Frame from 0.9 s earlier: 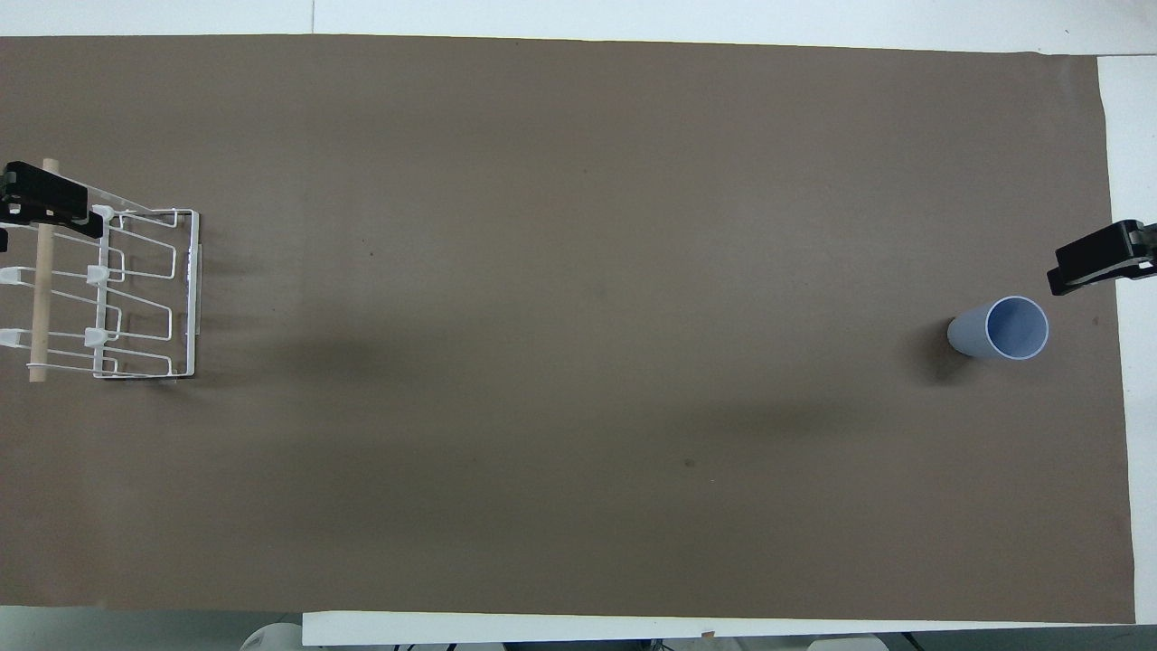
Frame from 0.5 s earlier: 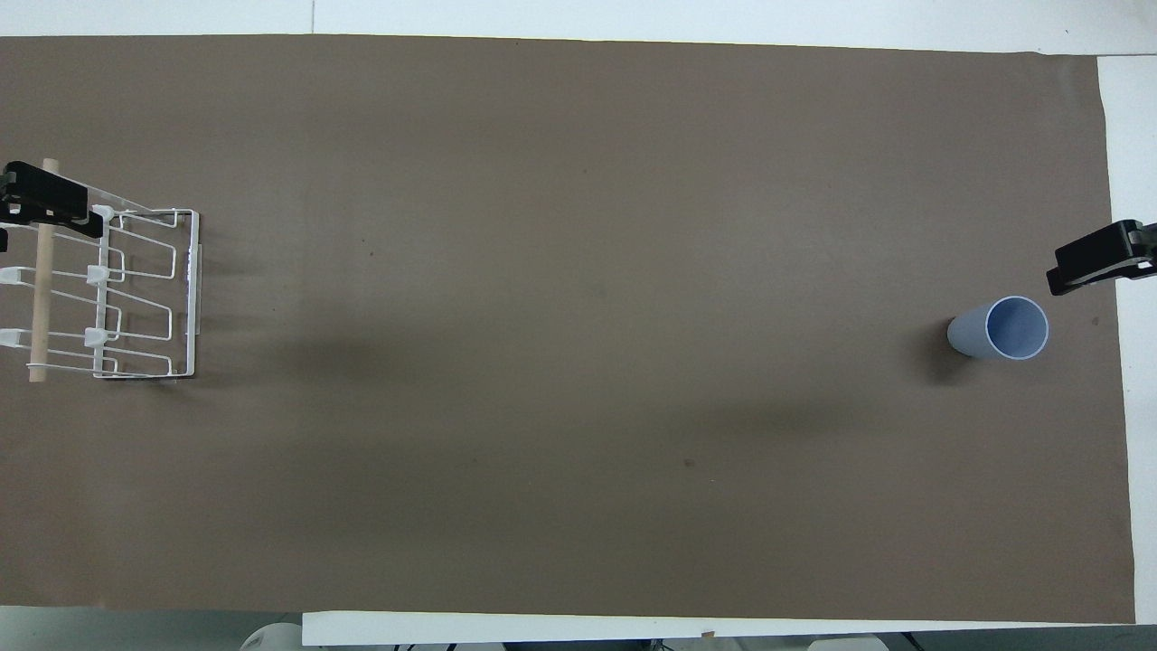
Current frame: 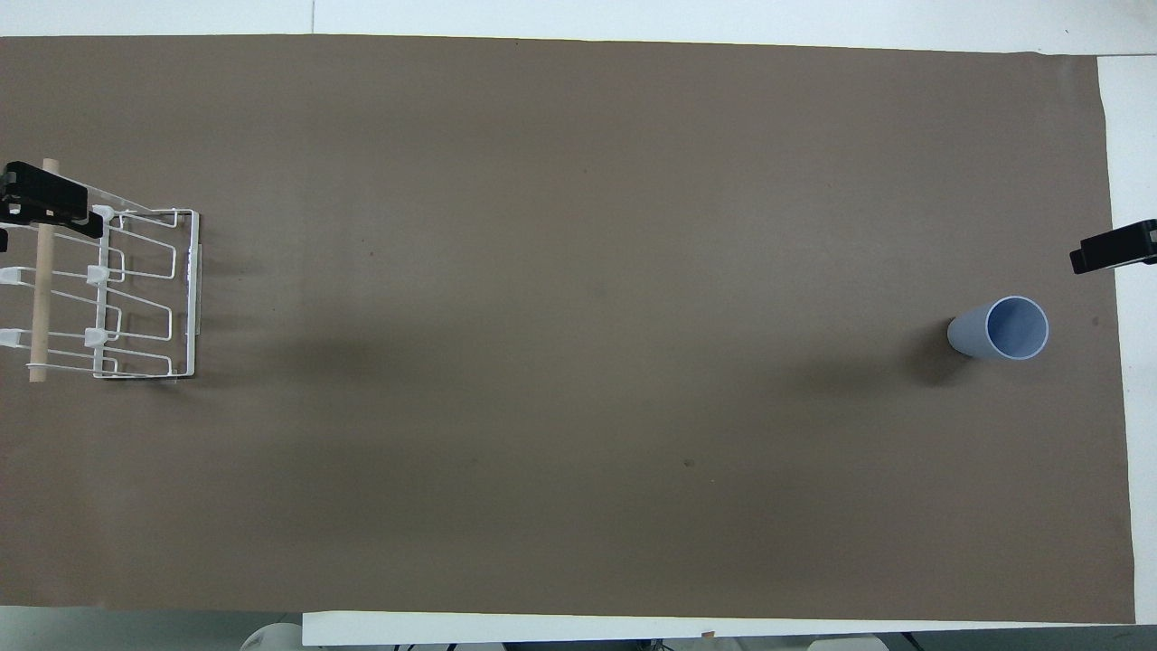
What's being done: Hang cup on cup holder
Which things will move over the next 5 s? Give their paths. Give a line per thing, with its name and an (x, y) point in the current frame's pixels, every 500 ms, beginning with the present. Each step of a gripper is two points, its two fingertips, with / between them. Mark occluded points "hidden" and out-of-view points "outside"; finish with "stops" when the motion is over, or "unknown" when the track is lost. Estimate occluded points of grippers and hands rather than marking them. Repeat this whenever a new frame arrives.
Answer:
blue plastic cup: (1000, 329) (1000, 329) (1000, 329) (1000, 329) (993, 325) (881, 297) (684, 241) (523, 236) (475, 250) (470, 253) (393, 255)
robot's left gripper: (90, 226)/(0, 240) (90, 226)/(0, 240) (102, 233)/(12, 245) (111, 243)/(22, 266) (141, 230)/(60, 280) (194, 190)/(157, 278) (294, 167)/(289, 261) (414, 181)/(413, 275) (452, 210)/(449, 295) (462, 222)/(458, 293) (402, 222)/(399, 290)
robot's right gripper: outside/(1078, 263) (1079, 297)/(1008, 314) (1069, 305)/(1006, 321) (1034, 317)/(1006, 325) (1018, 319)/(1016, 319) (901, 293)/(899, 294) (706, 252)/(704, 251) (544, 254)/(542, 253) (495, 277)/(492, 275) (497, 275)/(495, 273) (578, 238)/(559, 214)

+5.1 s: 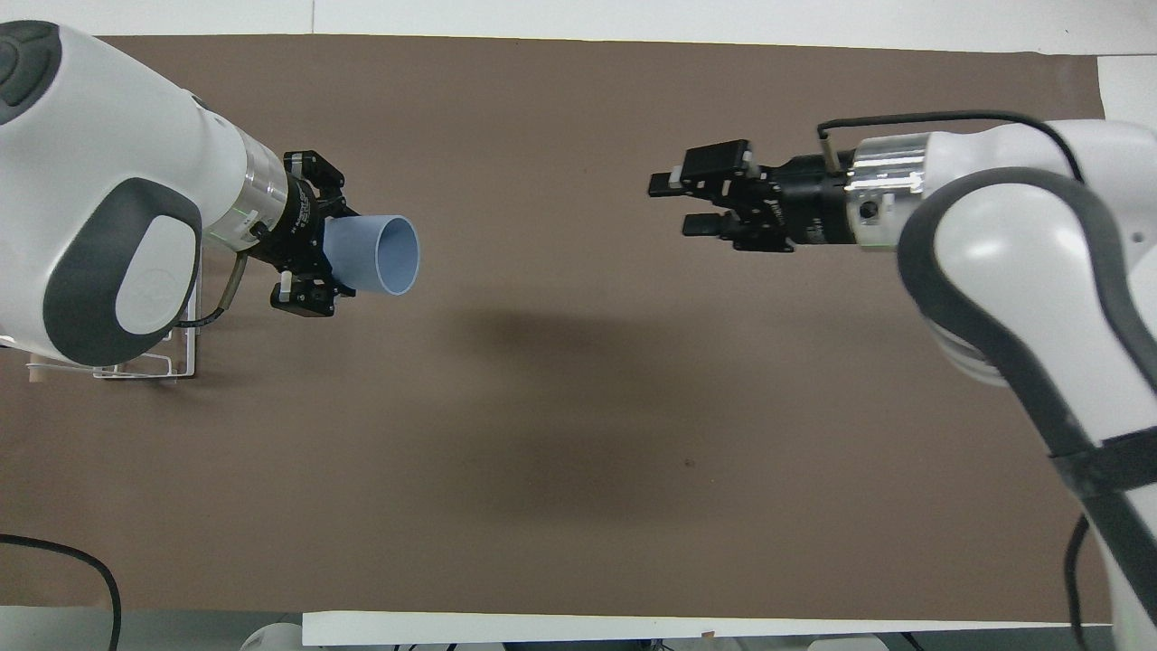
blue plastic cup: (367, 255) hidden (94, 224) (74, 196) (76, 199) (130, 228) stops
robot's left gripper: (362, 221)/(359, 287) (219, 270)/(196, 329) (92, 208)/(84, 268) (52, 173)/(56, 234) (45, 175)/(57, 237) (65, 171)/(79, 245) (39, 148)/(57, 235) (12, 169)/outside (30, 191)/outside (39, 245)/outside (55, 253)/outside
robot's right gripper: (657, 226)/(631, 194) (951, 266)/(882, 248) outside/(1044, 293) (1143, 303)/(1028, 302) (1149, 308)/(1038, 310) (1143, 312)/(1033, 315) stops

